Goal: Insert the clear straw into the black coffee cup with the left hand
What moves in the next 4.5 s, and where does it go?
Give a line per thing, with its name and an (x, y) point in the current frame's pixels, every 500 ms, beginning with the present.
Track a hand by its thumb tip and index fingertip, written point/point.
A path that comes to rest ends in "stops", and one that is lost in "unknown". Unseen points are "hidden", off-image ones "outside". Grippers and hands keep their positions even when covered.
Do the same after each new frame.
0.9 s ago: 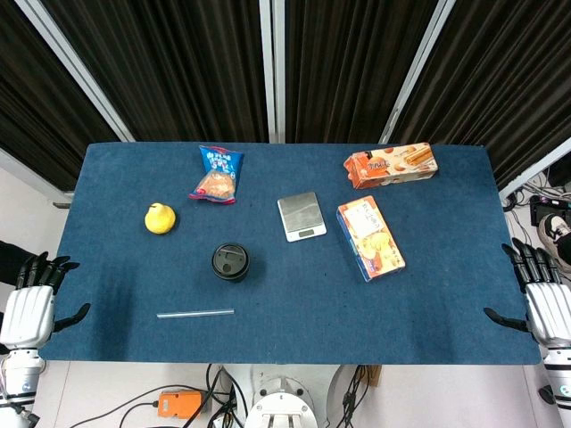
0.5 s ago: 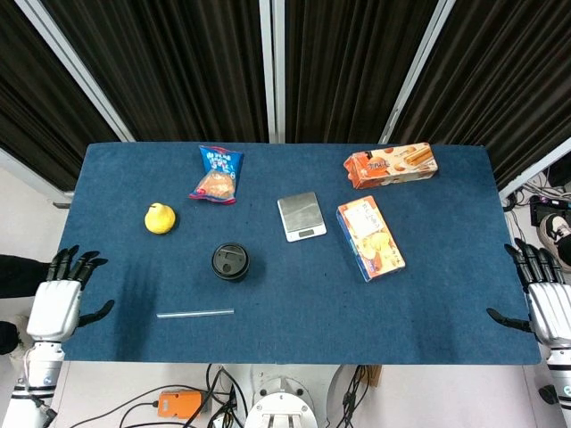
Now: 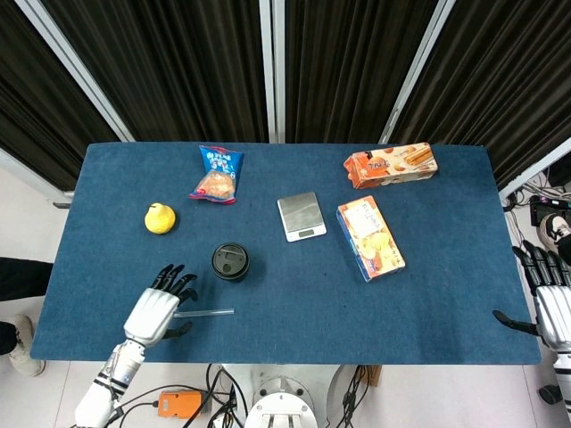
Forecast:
clear straw: (195, 314) (195, 314) (194, 312) (189, 297) (193, 262) (220, 237) (227, 238) (226, 245) (227, 258) (227, 267)
left hand: (191, 325)/(195, 295) (203, 321)/(205, 299) (200, 321)/(204, 297) (193, 304)/(196, 285) (196, 264)/(195, 255) (220, 239)/(219, 231) (227, 241)/(225, 233) (227, 247)/(225, 237) (224, 255)/(219, 232) (216, 260)/(204, 219)
right hand: (493, 312)/(513, 248) (492, 311)/(511, 247) (491, 311)/(509, 247) (488, 314)/(504, 250) (483, 318)/(495, 254) (483, 318)/(495, 255) (482, 317)/(495, 254) (482, 317)/(496, 254) (484, 316)/(499, 253) (486, 315)/(502, 251)

